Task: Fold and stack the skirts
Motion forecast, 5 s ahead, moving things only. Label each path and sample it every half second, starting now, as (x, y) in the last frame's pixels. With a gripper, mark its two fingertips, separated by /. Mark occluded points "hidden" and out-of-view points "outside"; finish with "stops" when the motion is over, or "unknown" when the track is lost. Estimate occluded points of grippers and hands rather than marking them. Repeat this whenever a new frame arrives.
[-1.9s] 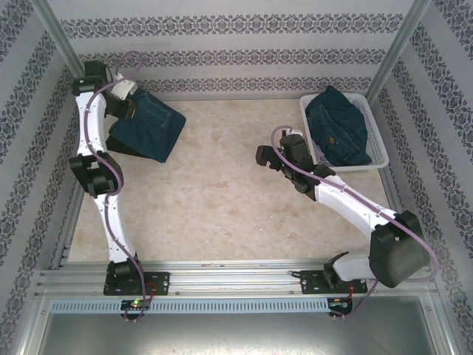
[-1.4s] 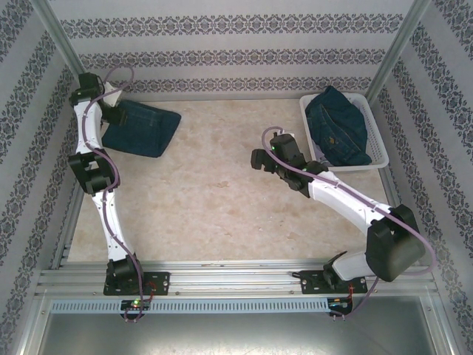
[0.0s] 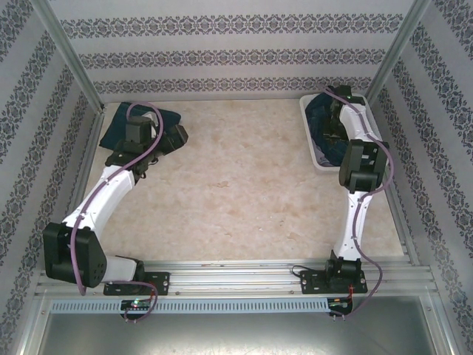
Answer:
buttoned denim skirt: (334, 130) (321, 114) (251, 120) (218, 157) (225, 176) (227, 174) (231, 171) (234, 169) stops
robot's left gripper: (160, 144)/(182, 133) (158, 142)/(180, 131) (156, 129)/(178, 120) (148, 137)/(171, 127) (171, 175)/(192, 164) (186, 171)/(207, 161) (188, 150)/(210, 143) (164, 204)/(180, 194) (175, 217)/(186, 207) (177, 220)/(187, 209) (178, 221)/(187, 210)
robot's right gripper: (330, 138)/(340, 139) (340, 88)/(340, 88) (247, 70)/(248, 70) (252, 118)/(262, 121) (261, 150)/(284, 157) (258, 177)/(279, 184) (270, 172)/(291, 185) (288, 175)/(309, 187) (287, 192)/(303, 199) (288, 195)/(297, 201) (291, 197)/(293, 199)

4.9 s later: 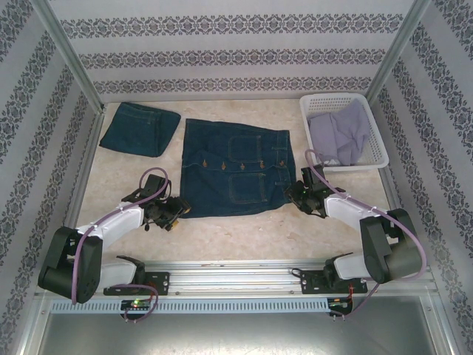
buttoned denim skirt: (234, 169) (241, 172) (243, 173) (245, 172) (246, 171) (248, 170) (248, 170) (248, 170) (248, 170) (246, 165) (240, 148)
robot's left gripper: (178, 221)/(187, 210) (178, 221)/(187, 211) (183, 218)/(186, 214) (181, 184)/(181, 184) (188, 195)/(189, 195) (181, 191)/(193, 184) (173, 201)/(185, 192) (183, 213)/(189, 205) (189, 209)/(193, 202) (191, 206)/(192, 204) (156, 129)/(157, 128)
robot's right gripper: (288, 194)/(294, 200) (298, 206)/(298, 206) (299, 208)/(300, 208) (305, 194)/(305, 194) (303, 208)/(303, 209) (303, 206)/(303, 206) (303, 206)/(303, 206) (303, 205)/(303, 205) (303, 205)/(303, 205) (304, 204)/(304, 204) (314, 139)/(314, 139)

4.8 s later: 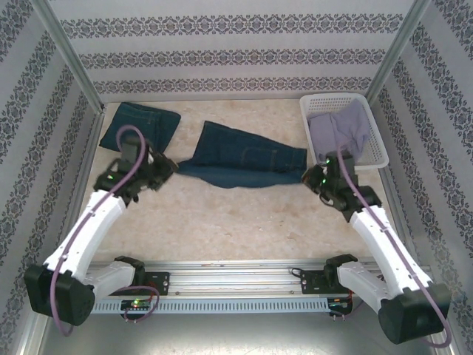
buttoned denim skirt: (243, 158) (235, 134) (226, 111) (222, 87) (226, 118) (229, 162) (230, 183) (230, 183) (230, 184) (233, 185) (237, 186)
robot's left gripper: (174, 169)/(175, 168) (145, 100)/(147, 99) (140, 78)/(142, 78) (137, 20)/(138, 19) (160, 156)/(161, 156) (161, 212)/(162, 211) (135, 219)/(149, 200) (193, 169)/(215, 158) (223, 173)/(243, 163) (183, 168)/(203, 158) (193, 158)/(214, 148)
robot's right gripper: (307, 177)/(307, 177) (321, 110)/(322, 110) (311, 92)/(311, 92) (297, 53)/(298, 53) (288, 156)/(288, 156) (289, 212)/(289, 213) (297, 207)/(315, 225) (259, 172)/(278, 186) (253, 171)/(271, 185) (263, 174)/(279, 190) (285, 172)/(304, 187)

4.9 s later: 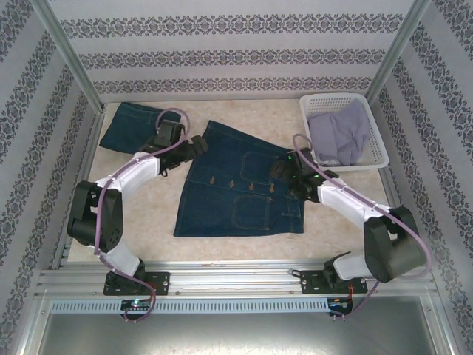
buttoned denim skirt: (237, 186) (237, 186) (232, 184) (226, 182) (223, 181) (224, 182) (224, 182) (226, 183) (228, 184) (230, 184) (234, 170)
robot's left gripper: (180, 158)/(201, 147) (205, 174)/(225, 163) (186, 175)/(205, 163) (159, 172)/(182, 161) (143, 224)/(166, 209) (155, 240)/(172, 223) (163, 243)/(176, 228) (165, 242)/(174, 232) (169, 241)/(178, 231) (174, 241)/(175, 240) (169, 186)/(169, 185)
robot's right gripper: (276, 173)/(296, 187) (272, 186)/(293, 197) (254, 172)/(276, 181) (283, 176)/(305, 188) (288, 212)/(303, 227) (279, 206)/(286, 215) (283, 215)/(284, 216) (288, 218)/(288, 218) (290, 218)/(290, 219) (290, 218)/(291, 219) (299, 193)/(300, 194)

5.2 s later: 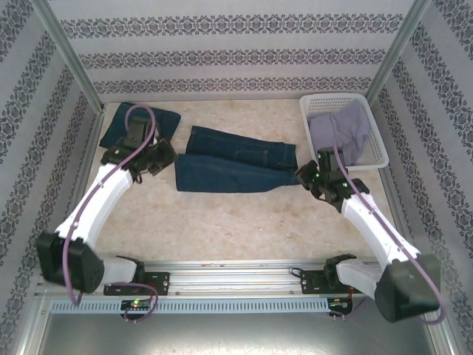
buttoned denim skirt: (234, 163) (238, 156) (234, 170) (230, 188) (230, 188) (230, 189) (226, 190) stops
robot's left gripper: (173, 157)/(173, 156) (196, 126)/(196, 126) (183, 172)/(183, 171) (167, 167)/(168, 167) (157, 168)/(179, 154) (192, 202)/(212, 189) (181, 199)/(200, 185) (186, 208)/(201, 189) (180, 210)/(197, 193) (180, 205)/(195, 186) (180, 210)/(195, 191)
robot's right gripper: (299, 174)/(299, 175) (288, 148)/(289, 149) (281, 174)/(281, 174) (288, 177)/(289, 177) (279, 162)/(299, 176) (260, 182)/(279, 195) (265, 185)/(286, 197) (244, 189)/(264, 200) (262, 192)/(284, 203) (222, 164)/(239, 175) (230, 151)/(245, 162)

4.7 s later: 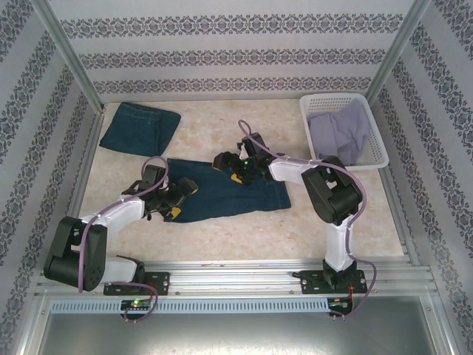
buttoned denim skirt: (223, 189) (223, 189) (223, 189) (223, 189) (223, 189) (223, 189) (226, 188) (228, 186) (231, 183) (221, 185) (211, 186)
robot's left gripper: (180, 209)/(195, 191) (181, 207)/(196, 189) (192, 173)/(207, 157) (191, 174)/(207, 159) (164, 173)/(184, 159) (158, 196)/(178, 181) (164, 198)/(183, 184) (167, 196)/(185, 183) (180, 196)/(190, 188) (184, 194)/(191, 188) (185, 194)/(191, 188)
robot's right gripper: (215, 166)/(232, 177) (237, 148)/(254, 157) (236, 162)/(254, 172) (247, 162)/(267, 171) (272, 184)/(291, 190) (276, 191)/(289, 196) (264, 183)/(271, 187) (272, 183)/(273, 184) (276, 168)/(277, 168) (224, 171)/(225, 171) (209, 178)/(210, 178)

